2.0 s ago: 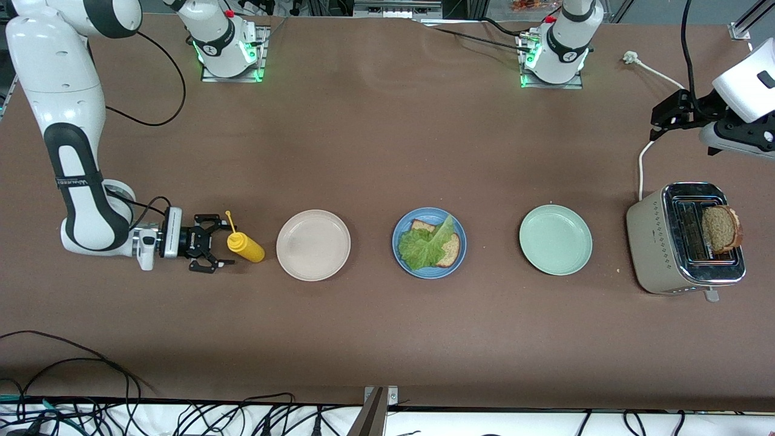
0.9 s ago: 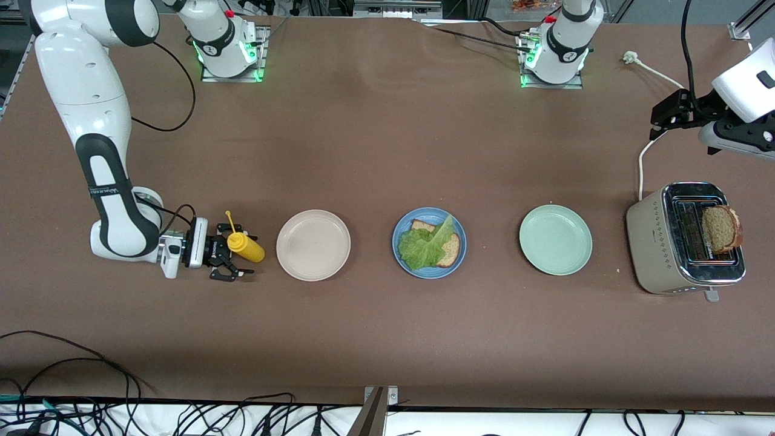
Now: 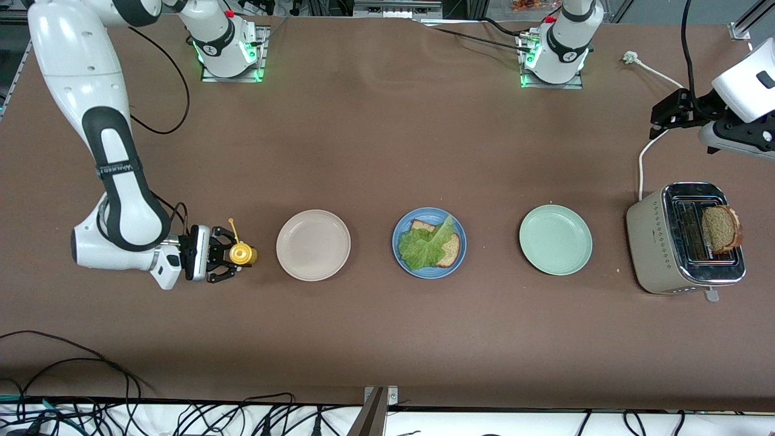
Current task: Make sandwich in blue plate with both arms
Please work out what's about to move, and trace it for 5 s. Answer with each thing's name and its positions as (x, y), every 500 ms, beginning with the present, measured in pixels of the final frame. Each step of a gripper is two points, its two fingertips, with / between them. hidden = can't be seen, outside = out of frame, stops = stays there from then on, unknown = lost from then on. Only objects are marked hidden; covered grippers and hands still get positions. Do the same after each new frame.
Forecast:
yellow mustard bottle: (242, 253) (263, 251) (318, 231) (355, 214) (357, 206) (366, 212) (369, 216) (368, 219) (351, 233) (301, 230) (260, 229)
robot's right gripper: (249, 264)/(250, 249) (259, 256)/(262, 244) (300, 233)/(305, 221) (318, 217)/(323, 206) (330, 209)/(334, 199) (342, 216)/(344, 207) (341, 219)/(343, 210) (343, 220)/(346, 210) (319, 226)/(326, 216) (277, 226)/(281, 214) (251, 234)/(252, 221)

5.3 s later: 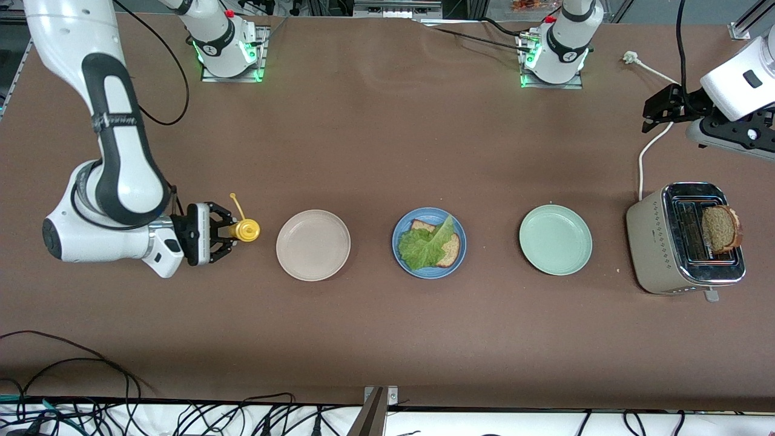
robot's left gripper: (647, 128)/(699, 142) (647, 128)/(699, 142) (647, 128)/(699, 142) (648, 128)/(700, 142) (649, 128)/(701, 142) (651, 128)/(704, 142) (651, 128)/(704, 142) (653, 129)/(706, 142) (655, 129)/(707, 142) (668, 131)/(720, 142) (714, 168)/(767, 178)
robot's right gripper: (243, 237)/(243, 225) (250, 241)/(249, 229) (257, 241)/(256, 230) (258, 245)/(257, 234) (254, 249)/(252, 234) (237, 261)/(235, 230) (195, 265)/(196, 231) (153, 256)/(164, 222) (134, 235)/(159, 207) (124, 203)/(163, 184) (102, 178)/(149, 164)

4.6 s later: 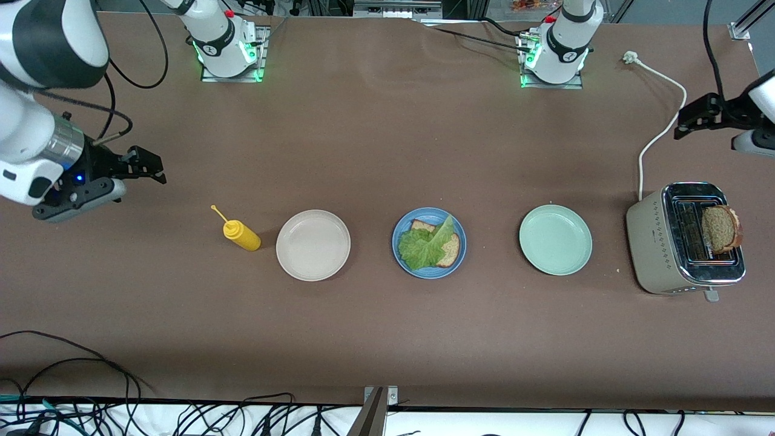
slice of toast: (719, 229) (719, 229) (719, 229) (719, 229) (719, 229) (718, 229) (719, 229) (724, 227) (725, 219) (710, 211) (618, 199)
robot's left gripper: (677, 134)/(729, 144) (725, 178)/outside (751, 217)/outside (734, 231)/(771, 237) (726, 231)/(754, 232) (715, 226)/(729, 227) (721, 227)/(726, 227) (734, 225)/(737, 225) (754, 215)/(758, 216) (733, 199)/(737, 200) (640, 191)/(644, 193)
robot's right gripper: (120, 197)/(161, 180) (97, 176)/(145, 162) (74, 175)/(125, 165) (53, 169)/(106, 162) (33, 168)/(85, 164) (30, 168)/(83, 164) (26, 167)/(79, 164) stops

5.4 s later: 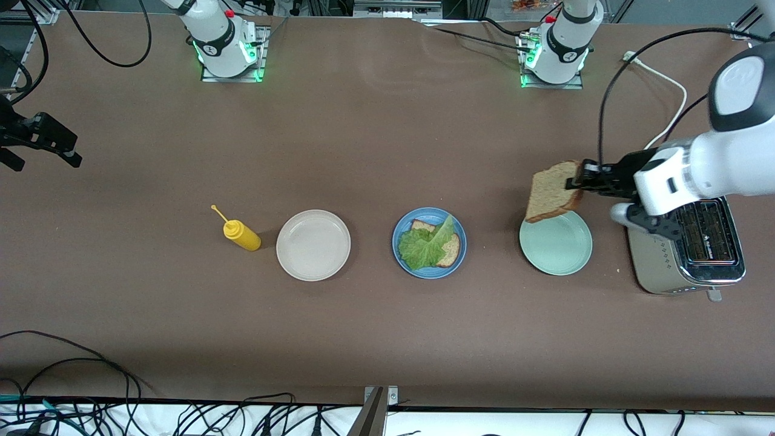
slice of toast: (553, 191) (499, 213) (448, 238) (437, 236) (430, 232) (433, 233) (439, 235) stops
robot's left gripper: (571, 184)/(574, 185) (511, 209)/(513, 210) (466, 237)/(467, 237) (449, 236)/(451, 236) (442, 231)/(446, 231) (444, 233)/(456, 238) (465, 240)/(484, 254) (498, 241)/(525, 261) (542, 222)/(578, 242) (594, 180)/(641, 198) (618, 135)/(670, 150)
robot's right gripper: (23, 167)/(76, 163) (23, 167)/(76, 163) (22, 166)/(75, 163) (16, 165)/(69, 162) (16, 165)/(69, 162) (16, 165)/(69, 162) (16, 165)/(69, 162) (16, 165)/(68, 162) (17, 163)/(69, 161) (19, 160)/(71, 157) (17, 152)/(70, 149)

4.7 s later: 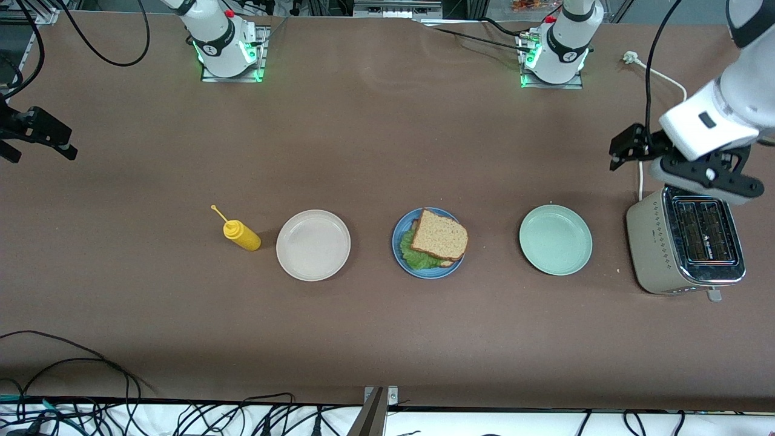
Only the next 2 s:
robot's left gripper: (613, 166)/(663, 182) (620, 127)/(671, 141) stops

